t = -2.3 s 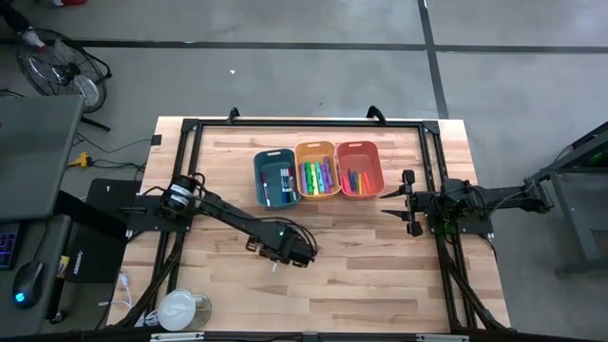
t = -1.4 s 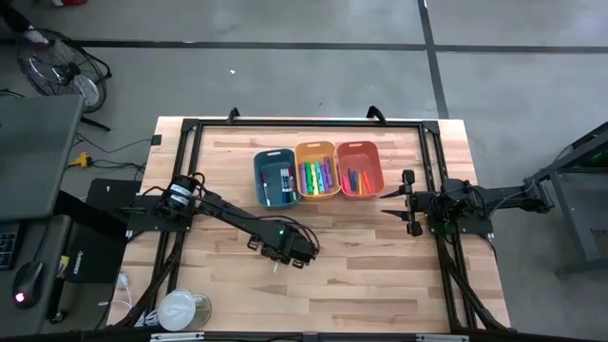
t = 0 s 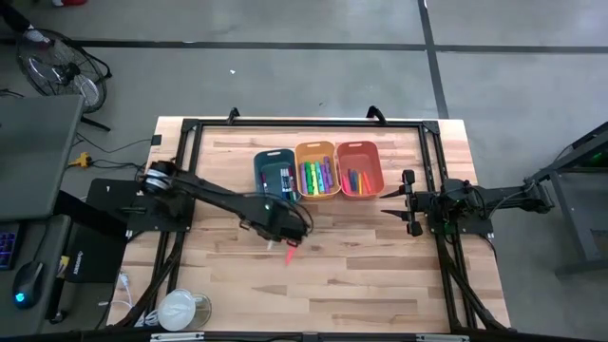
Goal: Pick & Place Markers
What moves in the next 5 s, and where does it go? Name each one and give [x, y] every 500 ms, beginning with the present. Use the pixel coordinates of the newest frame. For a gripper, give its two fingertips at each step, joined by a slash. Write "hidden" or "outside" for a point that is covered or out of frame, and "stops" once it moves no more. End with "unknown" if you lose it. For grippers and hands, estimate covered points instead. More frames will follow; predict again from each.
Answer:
white marker with dark red cap: [274, 237] [274, 206] [278, 188] [281, 188] [281, 189] [279, 192] [267, 193] stops
robot's left gripper: [274, 233]/[276, 234] [271, 202]/[272, 202] [276, 181]/[277, 181] [276, 185]/[278, 185] [278, 187]/[281, 187] [277, 187]/[285, 188] [273, 167]/[284, 171] [270, 185]/[275, 192] [257, 189]/[258, 198] [250, 191]/[250, 201] [246, 191]/[246, 203]

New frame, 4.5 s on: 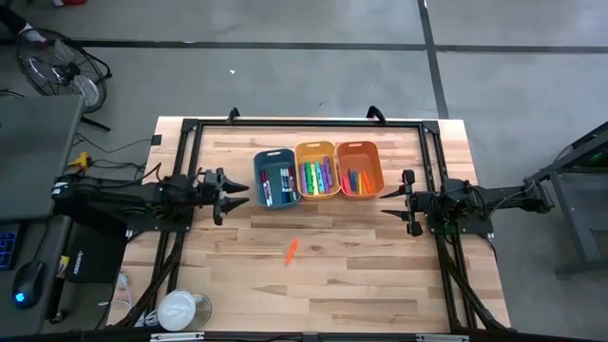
robot's left gripper: [250, 191]/[250, 201] [246, 191]/[246, 203] [242, 196]/[240, 209] stops
robot's right gripper: [381, 210]/[380, 199] [381, 210]/[380, 199] [381, 210]/[380, 199] [381, 210]/[380, 199] [381, 210]/[380, 199] [381, 211]/[379, 199] [373, 207]/[373, 198] [337, 213]/[340, 207] [300, 225]/[307, 222] [296, 242]/[305, 238] [292, 266]/[285, 256]

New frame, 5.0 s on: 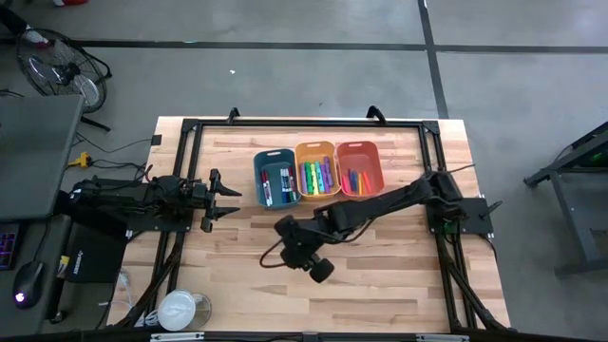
robot's right gripper: [292, 266]/[285, 256] [293, 270]/[284, 264] [295, 260]/[285, 256] [294, 257]/[285, 253] [297, 258]/[289, 255] [303, 259]/[296, 256] [303, 259]/[300, 258] [302, 258]/[301, 257] [303, 252]/[301, 251] [313, 226]/[312, 224] [346, 193]/[347, 192]

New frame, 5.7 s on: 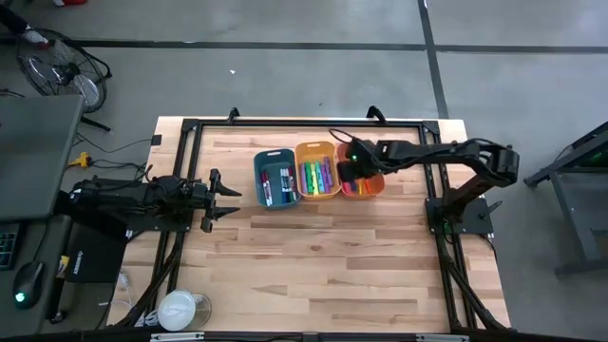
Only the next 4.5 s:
robot's right gripper: [352, 172]/[354, 172] [358, 176]/[361, 176] [353, 177]/[357, 177] [357, 184]/[359, 181] [365, 199]/[366, 195] [379, 200]/[379, 196] [385, 196]/[385, 191] [383, 205]/[382, 200] [381, 200]/[380, 195] [381, 200]/[380, 195]

